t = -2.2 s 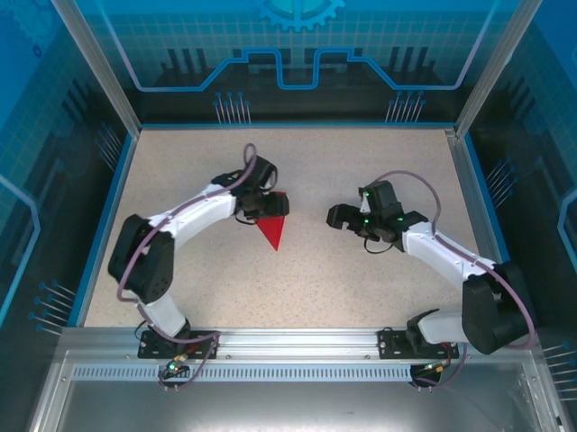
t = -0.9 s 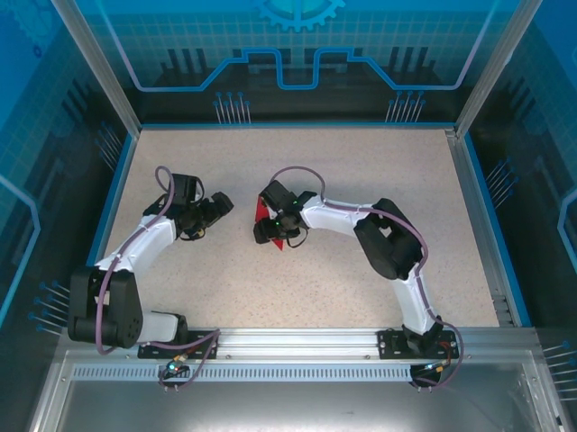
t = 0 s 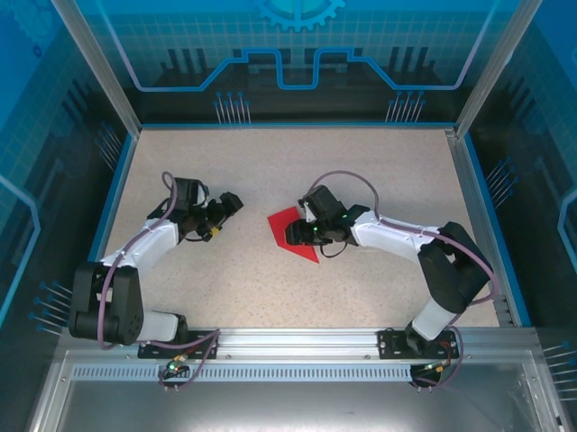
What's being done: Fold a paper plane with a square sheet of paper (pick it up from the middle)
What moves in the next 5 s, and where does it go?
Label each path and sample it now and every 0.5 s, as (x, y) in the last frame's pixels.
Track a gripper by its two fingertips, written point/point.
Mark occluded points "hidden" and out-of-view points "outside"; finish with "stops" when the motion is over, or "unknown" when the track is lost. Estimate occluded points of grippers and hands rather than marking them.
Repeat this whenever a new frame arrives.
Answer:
robot's left gripper: (221, 226)/(240, 207) (238, 230)/(256, 211) (261, 240)/(278, 225) (276, 244)/(289, 234) (280, 245)/(290, 237) (288, 236)/(289, 235) (293, 235)/(293, 235) (292, 236)/(292, 236) (292, 236)/(292, 236) (290, 235)/(294, 232) (270, 219)/(280, 211)
robot's right gripper: (289, 238)/(303, 237) (291, 239)/(303, 240) (295, 236)/(305, 240) (296, 234)/(306, 240) (297, 235)/(306, 240) (295, 235)/(306, 240) (303, 238)/(318, 231) (298, 251)/(308, 238) (299, 244)/(306, 235) (297, 238)/(299, 236) (304, 239)/(304, 238)

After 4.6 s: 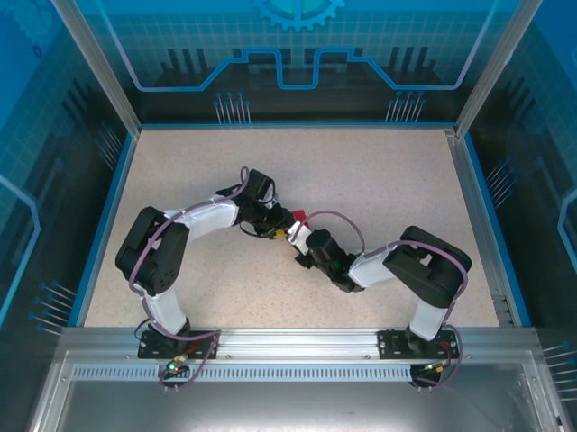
robot's left gripper: (287, 232)/(293, 228) (270, 220)/(280, 212) (272, 227)/(282, 219) (285, 231)/(295, 224) (292, 232)/(300, 226) (296, 235)/(301, 232) (300, 237)/(304, 235) stops
robot's right gripper: (297, 238)/(299, 237) (304, 238)/(305, 237) (306, 236)/(306, 236) (305, 240)/(305, 240) (308, 241)/(308, 241) (310, 241)/(310, 241) (311, 241)/(311, 241) (311, 241)/(311, 241) (311, 241)/(311, 241) (309, 240)/(310, 241) (312, 245)/(315, 247)

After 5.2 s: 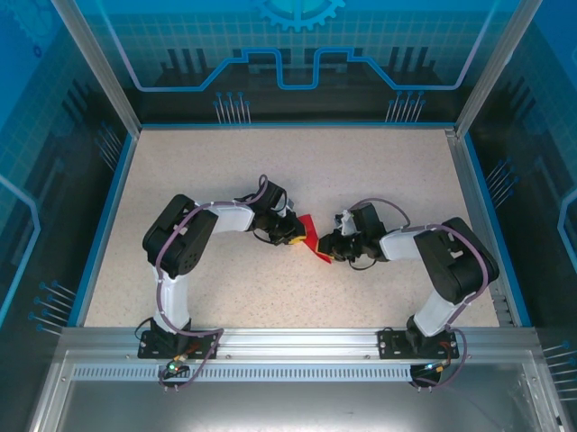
robot's right gripper: (316, 249)/(319, 251) (317, 252)/(321, 254) (317, 250)/(321, 252) (319, 255)/(321, 256) (319, 256)/(320, 256) (319, 256)/(319, 256) (318, 256)/(319, 256) (318, 256)/(321, 257) (321, 258)/(323, 259) (319, 263)/(321, 263) (320, 264)/(322, 265)

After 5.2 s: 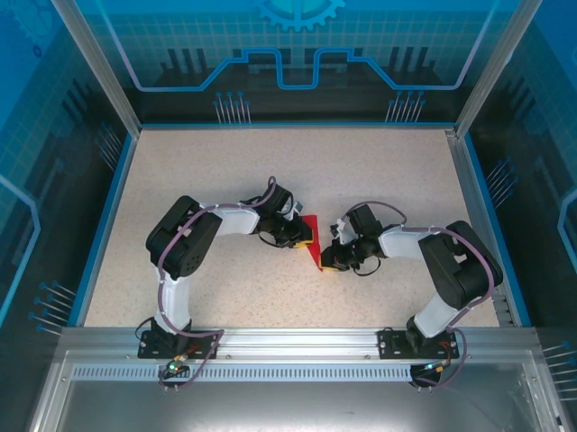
robot's left gripper: (308, 244)/(312, 242) (309, 243)/(313, 241) (309, 242)/(313, 241) (309, 242)/(313, 241) (310, 238)/(316, 234) (307, 240)/(314, 237) (306, 235)/(314, 231) (274, 224)/(283, 217) (261, 230)/(271, 219) (261, 230)/(271, 219) (274, 234)/(286, 224)
robot's right gripper: (320, 265)/(321, 266) (322, 264)/(325, 264) (322, 257)/(327, 258) (324, 261)/(327, 262) (324, 261)/(324, 261) (321, 263)/(322, 263) (315, 258)/(322, 257) (305, 253)/(316, 249) (306, 256)/(312, 253) (314, 259)/(316, 258) (314, 259)/(315, 259)

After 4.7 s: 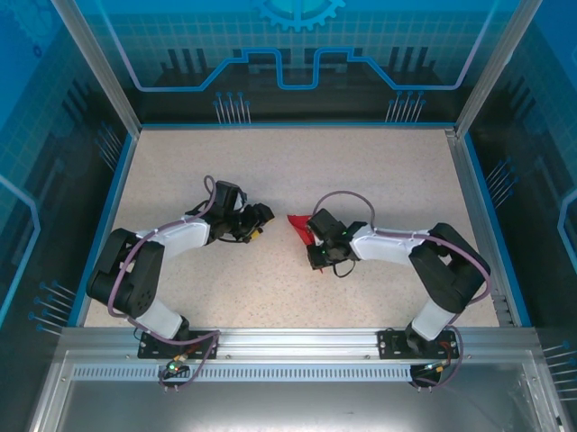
robot's left gripper: (261, 230)/(273, 219) (289, 237)/(298, 231) (307, 236)/(309, 235) stops

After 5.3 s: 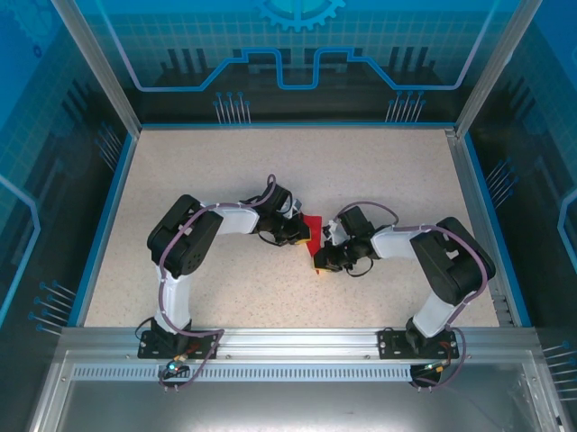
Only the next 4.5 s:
robot's left gripper: (309, 240)/(309, 240) (308, 241)/(309, 240) (309, 241)/(309, 241) (309, 241)/(309, 241) (312, 234)/(314, 233) (313, 246)/(315, 245) (311, 248)/(313, 248) (310, 240)/(312, 240) (298, 222)/(299, 221) (292, 210)/(294, 209)

